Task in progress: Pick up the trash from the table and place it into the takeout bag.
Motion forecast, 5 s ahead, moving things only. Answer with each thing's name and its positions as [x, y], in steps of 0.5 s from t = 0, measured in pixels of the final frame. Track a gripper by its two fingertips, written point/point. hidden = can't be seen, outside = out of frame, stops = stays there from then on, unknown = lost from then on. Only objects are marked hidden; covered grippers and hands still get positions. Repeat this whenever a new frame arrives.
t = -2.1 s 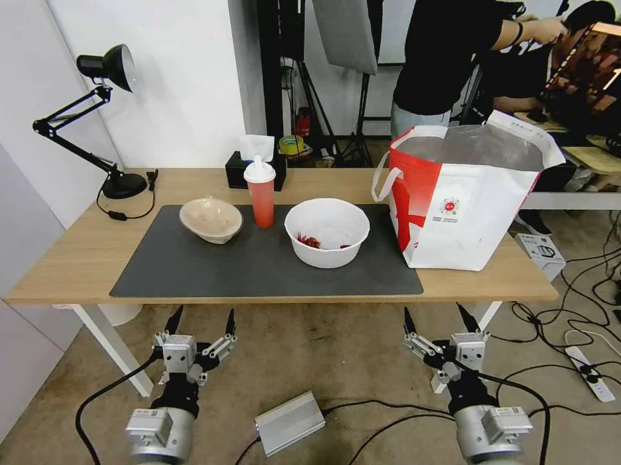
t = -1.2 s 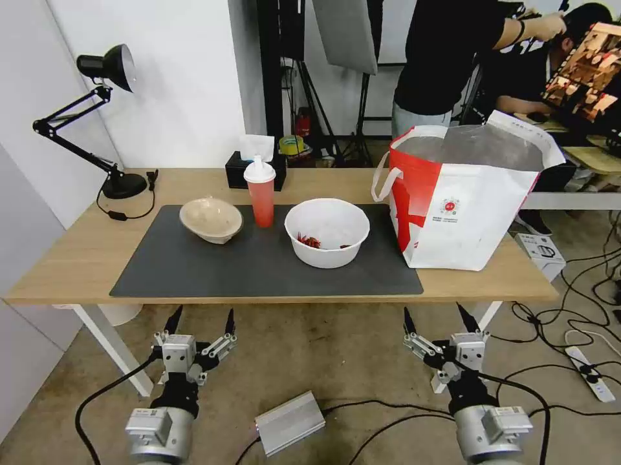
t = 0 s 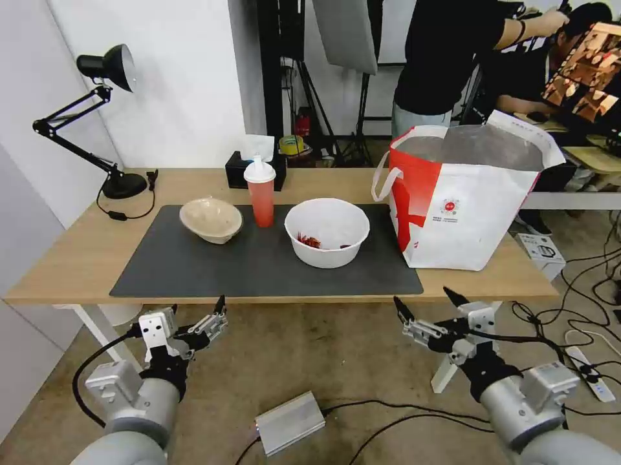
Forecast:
robot's left gripper: [174, 309]/[224, 297] [174, 308]/[224, 296] [172, 312]/[222, 300] [169, 316]/[218, 302] [172, 312]/[220, 299] [178, 313]/[225, 300] [178, 313]/[225, 300] [178, 314]/[226, 301] [176, 316]/[224, 302] [177, 321]/[225, 307] [177, 322]/[225, 307]
robot's right gripper: [446, 289]/[397, 298] [442, 244]/[392, 259] [422, 208]/[378, 233] [380, 204]/[343, 233] [359, 210]/[327, 240] [356, 218]/[329, 247] [349, 218]/[325, 248] [347, 213]/[325, 244] [346, 211]/[326, 242] [339, 217]/[321, 248] [334, 230]/[318, 263]

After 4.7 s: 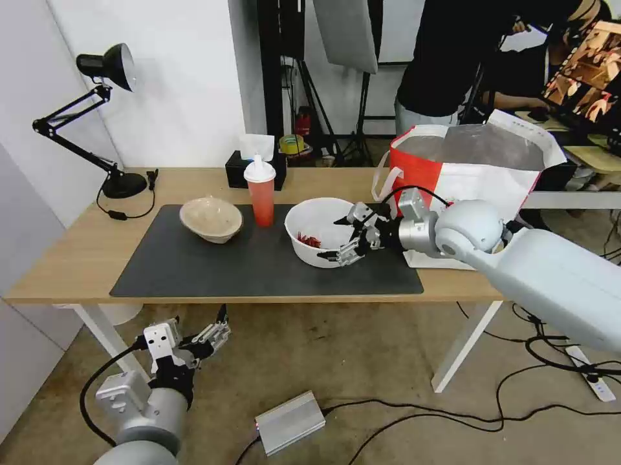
white plastic bowl with food scraps: [327, 232] [327, 232] [327, 232] [327, 232] [327, 232] [327, 232] [327, 232] [327, 231] [324, 221] stops
robot's right gripper: [336, 224]/[319, 256] [334, 233]/[318, 265] [336, 234]/[322, 266] [336, 230]/[322, 261] [331, 228]/[318, 258] [330, 234]/[318, 264] [329, 236]/[317, 266] [325, 244]/[316, 264] [320, 258]/[318, 262] stops

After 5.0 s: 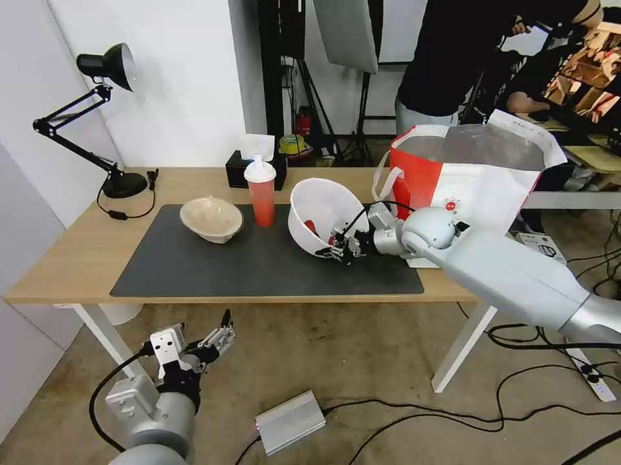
white plastic bowl with food scraps: [328, 218] [337, 216] [339, 205] [341, 195] [331, 182] [322, 169] [307, 158] [297, 143] [300, 129] [319, 118] [343, 109]
robot's left gripper: [182, 327]/[229, 311] [184, 327]/[231, 311] [187, 327]/[234, 311] [190, 325]/[236, 310] [190, 325]/[236, 309] [188, 326]/[235, 310] [189, 324]/[235, 308] [190, 323]/[237, 307] [192, 323]/[238, 309] [194, 325]/[241, 310] [198, 326]/[245, 313]
robot's right gripper: [318, 253]/[318, 253] [320, 242]/[320, 242] [322, 232]/[321, 232] [323, 218]/[323, 218] [317, 202]/[317, 202] [303, 196]/[303, 196] [288, 186]/[288, 186] [276, 171]/[276, 171] [276, 158]/[276, 158] [293, 149]/[293, 150] [320, 135]/[320, 135]

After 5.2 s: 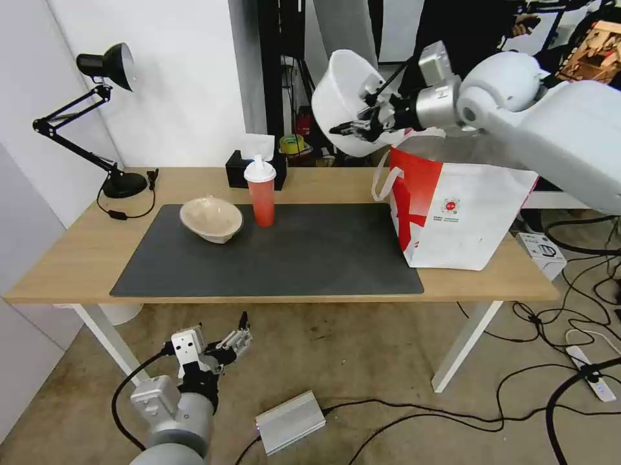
white plastic bowl with food scraps: [355, 106] [382, 92] [408, 100] [434, 110] [447, 120] [449, 130] [444, 139] hidden hidden hidden hidden
robot's left gripper: [199, 327]/[245, 314] [203, 329]/[249, 315] [203, 331]/[249, 318] [205, 334]/[251, 322] [208, 336]/[254, 324] [208, 336]/[255, 324] [211, 339]/[257, 326] stops
robot's right gripper: [331, 132]/[331, 132] [359, 120]/[359, 120] [385, 125]/[385, 125] [410, 135]/[410, 135] [425, 142]/[424, 142] [425, 149]/[425, 149] [429, 141]/[420, 149] [436, 130]/[413, 153] [440, 124]/[415, 148] [443, 99]/[408, 122] [468, 86]/[414, 101]

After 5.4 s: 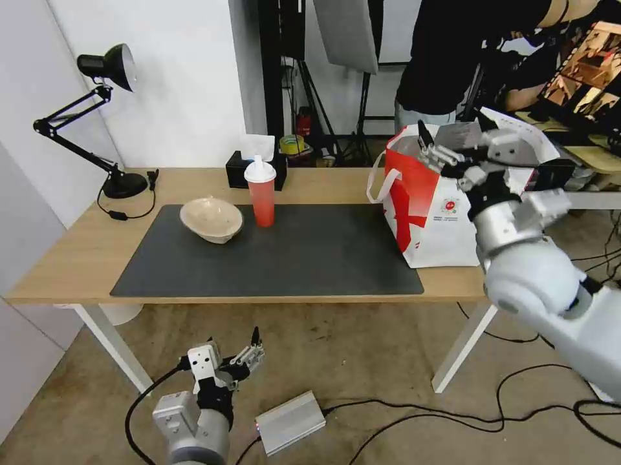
robot's left gripper: [210, 342]/[258, 329] [201, 332]/[249, 319] [196, 323]/[245, 311] [195, 321]/[244, 309] [191, 320]/[241, 309] [190, 319]/[240, 307] [190, 320]/[240, 309] [189, 319]/[239, 308] [185, 317]/[237, 308] [180, 312]/[232, 303] [176, 313]/[229, 303]
robot's right gripper: [478, 113]/[420, 122] [482, 171]/[425, 179] [472, 221]/[417, 227] [458, 259]/[406, 265] [446, 284]/[395, 290] [444, 297]/[393, 301] [444, 302]/[394, 304] [445, 304]/[394, 307] [428, 296]/[379, 306] [397, 273]/[354, 293] [375, 239]/[335, 260]

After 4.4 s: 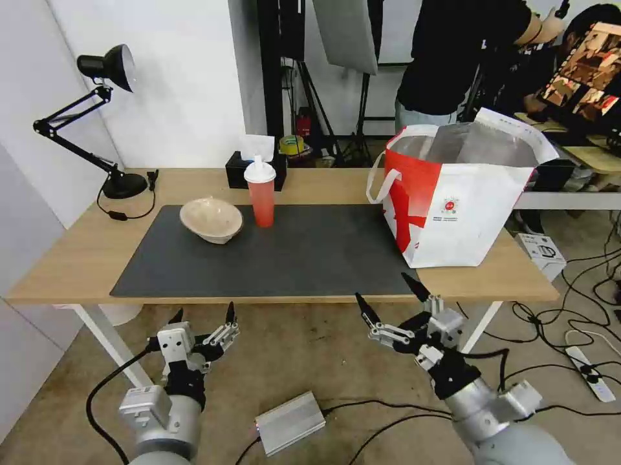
robot's left gripper: [181, 313]/[233, 305] [178, 313]/[230, 303] [175, 312]/[228, 302] [175, 313]/[227, 303] [175, 315]/[227, 305] [171, 316]/[224, 305] [169, 318]/[222, 307] [168, 320]/[221, 309] stops
robot's right gripper: [404, 276]/[359, 296] [379, 245]/[339, 266] [355, 227]/[317, 248] [335, 213]/[298, 234] [319, 208]/[283, 224] [306, 209]/[268, 225] [303, 202]/[265, 215] [299, 200]/[262, 209] [299, 198]/[262, 206] [290, 194]/[253, 201] [291, 191]/[255, 197]

